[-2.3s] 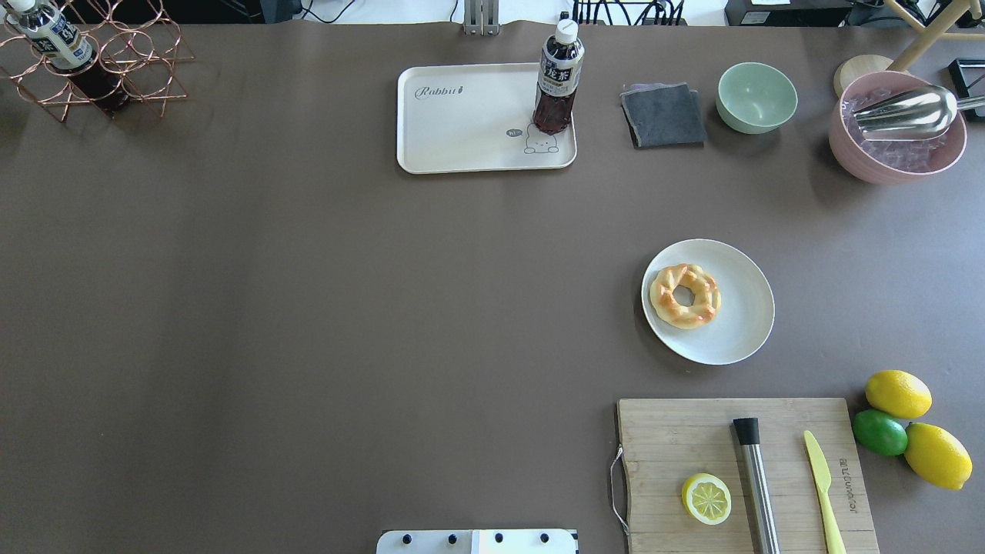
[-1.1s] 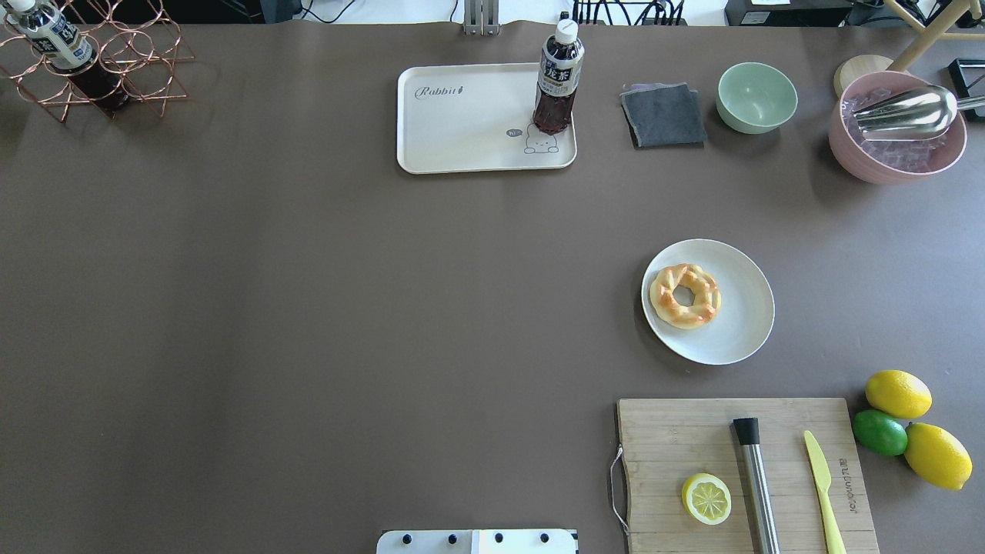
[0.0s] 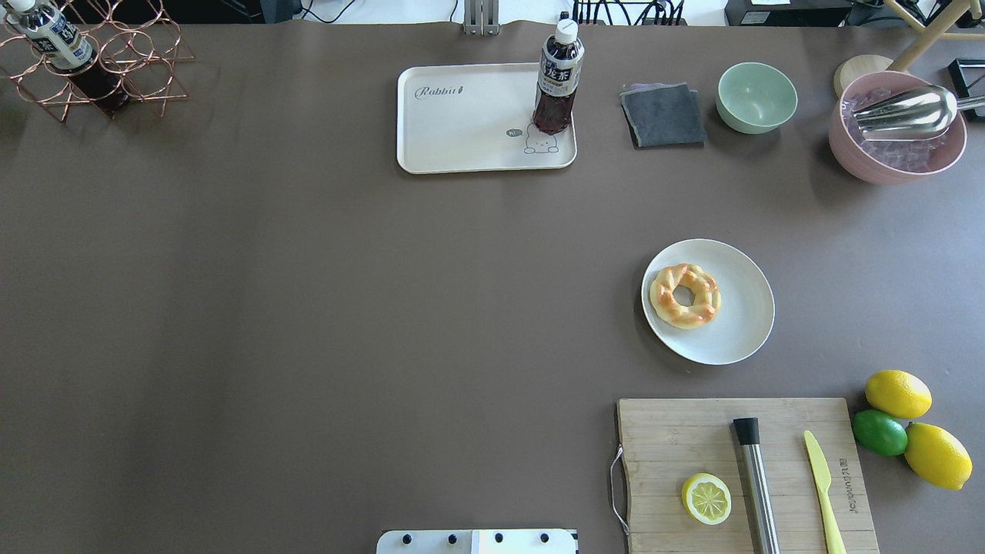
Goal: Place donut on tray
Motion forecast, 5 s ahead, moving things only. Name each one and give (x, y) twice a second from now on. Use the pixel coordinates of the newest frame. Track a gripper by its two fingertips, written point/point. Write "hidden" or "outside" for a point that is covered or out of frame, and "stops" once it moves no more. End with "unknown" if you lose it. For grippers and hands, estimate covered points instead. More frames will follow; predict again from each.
white round plate: (708, 302) (708, 302) (708, 302) (708, 302) (708, 302) (707, 302) (705, 302) (704, 301) (675, 291) (609, 268) (495, 246)
golden twisted donut: (685, 295) (685, 295) (685, 295) (685, 295) (685, 295) (683, 295) (682, 295) (681, 293) (652, 284) (588, 261) (479, 236)
robot's left gripper: outside outside outside outside outside outside outside outside outside outside (23, 157)/(69, 144)
robot's right gripper: outside outside (971, 235)/outside (818, 262)/(871, 265) (746, 286)/(794, 291) (735, 293)/(766, 297) (746, 298)/(773, 302) (756, 301)/(764, 302) (741, 293)/(743, 294) (661, 265)/(662, 266) (544, 257)/(546, 258)

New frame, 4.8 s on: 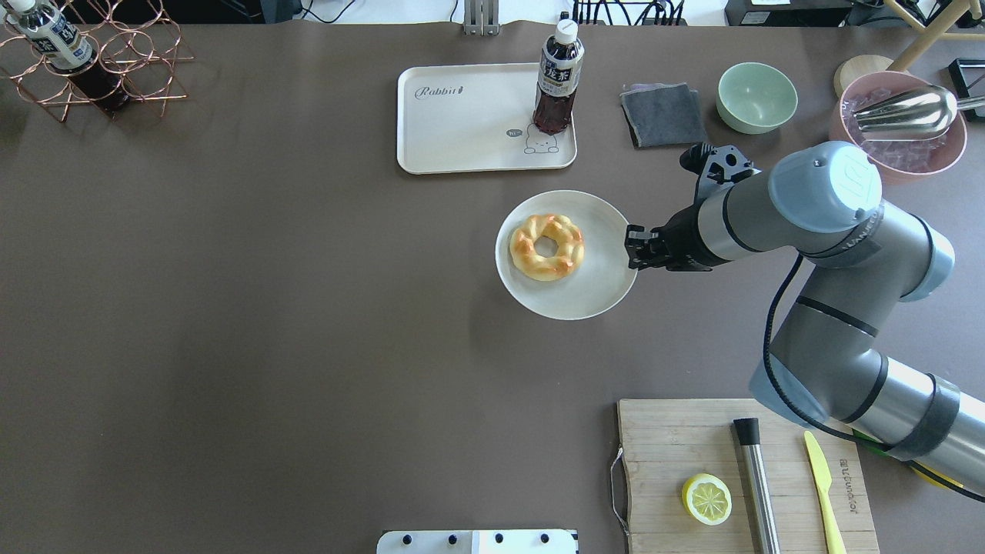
white round plate: (566, 254) (421, 239) (358, 233) (346, 231) (340, 232) (333, 232) (332, 234) (332, 237) (351, 218) (394, 159) (435, 104)
golden twisted donut: (546, 246) (408, 227) (349, 221) (335, 219) (329, 220) (322, 217) (322, 218) (323, 218) (340, 202) (378, 151) (416, 101)
robot's left gripper: outside/(2, 148) (98, 169)/(143, 152) (202, 220)/(247, 207) (242, 241)/(271, 234) (255, 244)/(276, 239) (266, 243)/(271, 242) (267, 244)/(269, 243) (266, 244)/(269, 244) (307, 216)/(309, 215) (365, 164)/(367, 162) (403, 119)/(404, 117)
robot's right gripper: (595, 257)/(597, 258) (488, 259)/(490, 260) (423, 258)/(426, 259) (409, 257)/(411, 258) (402, 258)/(404, 259) (399, 258)/(401, 259) (400, 252)/(403, 254) (389, 227)/(436, 252) (445, 208)/(512, 235) (573, 168)/(639, 178) (670, 159)/(735, 157)

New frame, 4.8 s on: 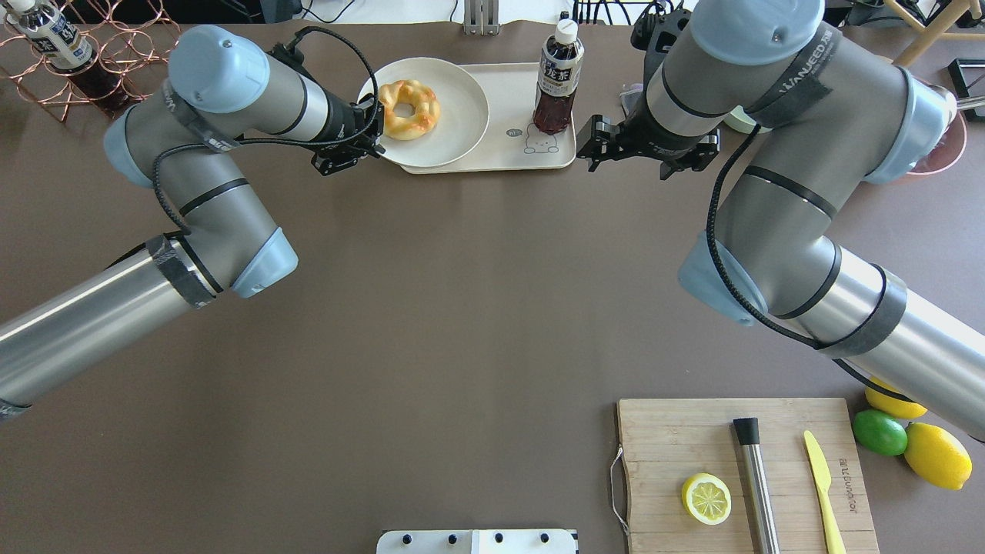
white round plate: (423, 112) (450, 93) (465, 98) (460, 104) stops
golden twisted donut: (405, 109) (431, 91) (449, 98) (444, 109) (440, 117) stops
robot's left gripper: (393, 131)/(394, 129) (413, 121)/(414, 119) (427, 133)/(431, 127) (350, 171)/(393, 143) (181, 175)/(241, 165) outside outside outside outside outside outside
robot's right gripper: (625, 160)/(690, 163) (726, 163)/(790, 157) (780, 174)/(841, 164) (839, 162)/(899, 149) (970, 146)/outside outside outside outside stops

